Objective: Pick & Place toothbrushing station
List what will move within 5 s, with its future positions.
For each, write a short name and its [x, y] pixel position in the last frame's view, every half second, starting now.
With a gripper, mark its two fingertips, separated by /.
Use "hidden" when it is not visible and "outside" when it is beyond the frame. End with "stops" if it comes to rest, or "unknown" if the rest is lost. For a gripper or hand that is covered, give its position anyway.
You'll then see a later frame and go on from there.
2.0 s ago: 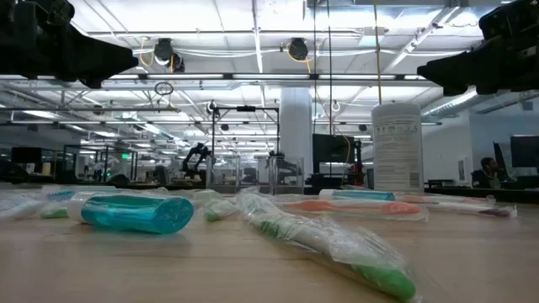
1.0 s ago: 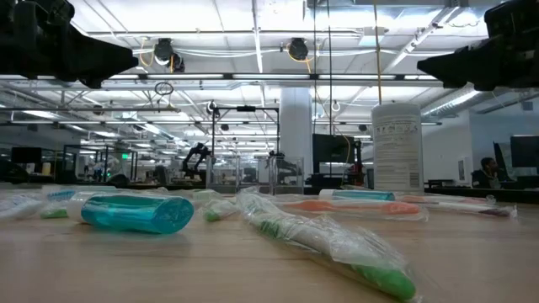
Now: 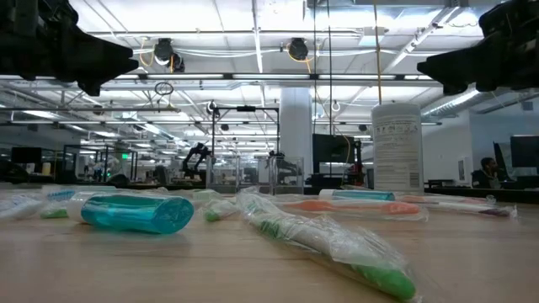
wrapped orange toothbrush: [139, 194] [139, 194] [139, 194] [139, 194] [139, 194] [136, 193] [129, 189] [171, 126] [228, 76] [234, 119] [233, 146]
robot's left gripper: [138, 62]/[132, 52] [138, 63]/[132, 52] [140, 36]/[134, 20] [165, 94]/[165, 86] [129, 184]/[135, 183] [134, 209]/[139, 211] [144, 198]/[144, 198] [230, 88]/[231, 87] [241, 29]/[243, 27] [252, 100]/[253, 99] [248, 121]/[252, 121]

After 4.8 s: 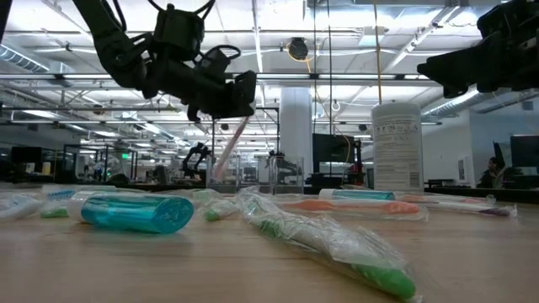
wrapped orange toothbrush: [233, 145] [233, 149] [233, 153] stops
wrapped orange toothbrush: [435, 199] [435, 199] [435, 199] [435, 199] [435, 199] [435, 199] [435, 199] [433, 199] [430, 199] [433, 199] [371, 136]
robot's left gripper: [252, 113]/[254, 113] [247, 124]/[255, 122] [227, 80]/[237, 78] [212, 47]/[218, 41] [209, 69]/[213, 61] [212, 66]/[217, 58] [215, 63]/[221, 55] [218, 52]/[224, 44] [220, 41]/[226, 33] [220, 42]/[226, 34] [220, 46]/[226, 38]
robot's right gripper: [429, 67]/[421, 72] [429, 67]/[421, 72] [429, 67]/[421, 72] [429, 66]/[421, 72] [434, 17]/[427, 23] outside [364, 89]/[364, 91] [395, 181]/[400, 181] [398, 203]/[403, 203] [397, 200]/[398, 199] [341, 114]/[341, 114]

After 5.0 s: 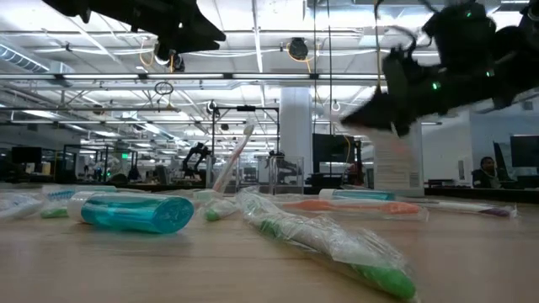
wrapped orange toothbrush: [233, 157] [233, 157] [233, 157] [233, 157] [233, 157] [233, 157] [233, 157] [233, 157] [233, 157] [238, 158] [246, 159]
wrapped orange toothbrush: [371, 136] [332, 120] [293, 104] [271, 108] [274, 128] [277, 110] [269, 115] [267, 125] [270, 140] [279, 146] [291, 147]
clear plastic organizer: [255, 175] [255, 175] [255, 175] [255, 175] [255, 175] [255, 175] [255, 175] [255, 175] [255, 175] [261, 175] [270, 175]
robot's left gripper: [220, 46]/[226, 38] [220, 47]/[224, 40] [221, 42]/[226, 34] [223, 28]/[228, 18] [224, 24]/[228, 14] [224, 24]/[228, 14] [224, 22]/[228, 11] [224, 23]/[228, 13] [223, 26]/[228, 16] [223, 34]/[227, 24] [220, 48]/[224, 40]
robot's right gripper: [341, 114]/[341, 114] [313, 27]/[313, 28] [265, 57]/[265, 58] [266, 102]/[267, 102] [265, 128]/[266, 128] [272, 106]/[274, 106] [258, 112]/[260, 112] [262, 119]/[264, 119] [262, 129]/[264, 129] [274, 138]/[275, 137] [285, 135]/[287, 134]

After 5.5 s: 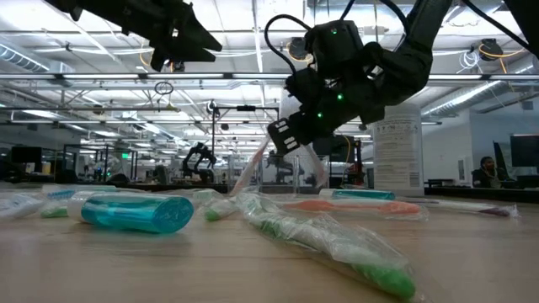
small blue mouthwash bottle: [80, 190] [80, 190] [80, 190] [80, 190] [80, 190] [100, 191] [120, 191] [125, 191] [125, 191] [127, 191] [134, 189]
robot's left gripper: [217, 57]/[222, 48] [217, 53]/[221, 42] [207, 65]/[211, 54] [115, 139]/[121, 135] [57, 166]/[63, 167] [63, 206]/[70, 207] [100, 190]/[107, 188] [112, 181]/[121, 177] [108, 188]/[117, 185] [111, 201]/[121, 201] [118, 199]/[124, 199]
robot's right gripper: [301, 132]/[304, 130] [295, 129]/[307, 123] [301, 86]/[314, 78] [341, 70]/[352, 64] [339, 96]/[345, 94] [337, 90]/[345, 90] [336, 84]/[344, 84] stops

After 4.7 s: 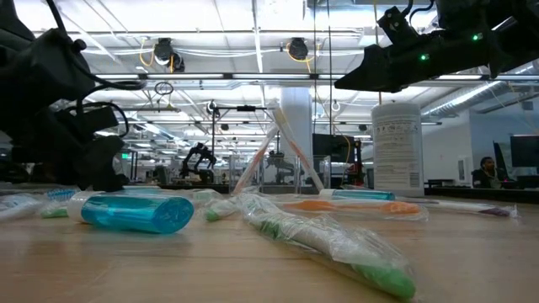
small blue mouthwash bottle: [129, 191] [138, 188] [220, 112] [296, 45] [264, 130] [261, 129] [263, 129] [268, 140] [279, 148] [279, 154] [285, 171]
robot's left gripper: [116, 199]/[125, 199] [120, 198]/[126, 198] [208, 113]/[213, 112] [277, 51]/[278, 51] [249, 118]/[243, 122] [252, 110]/[245, 116] [256, 113]/[250, 118] [267, 123]/[259, 128] [282, 130]/[273, 133] [280, 137]/[270, 140] [289, 141]/[278, 145]
robot's right gripper: [336, 83]/[344, 83] [336, 83]/[344, 83] [336, 82]/[344, 82] [337, 84]/[345, 83] [338, 89]/[346, 88] [338, 90]/[346, 88] [338, 91]/[346, 89] [338, 90]/[346, 89] [339, 92]/[346, 91] [339, 96]/[347, 95] [339, 96]/[347, 95]

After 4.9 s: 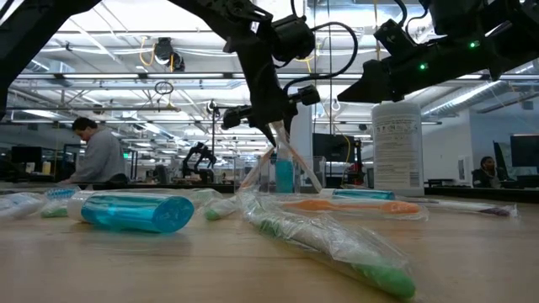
robot's left gripper: [289, 141]/[277, 145] [288, 127]/[277, 132] [269, 69]/[263, 77] [192, 43]/[193, 40] [188, 79]/[191, 77] [188, 89]/[190, 88] [188, 89]/[190, 88] [188, 89]/[190, 88] [189, 89]/[191, 86] [169, 109]/[167, 104] [159, 129]/[160, 124]
robot's right gripper: [339, 96]/[347, 95] [340, 98]/[347, 96] [337, 102]/[343, 103] [332, 95]/[337, 99] [284, 105]/[288, 110] [256, 126]/[256, 126] [297, 115]/[297, 115] [287, 100]/[287, 100] [275, 117]/[275, 117] [289, 127]/[290, 127] [284, 120]/[286, 118]

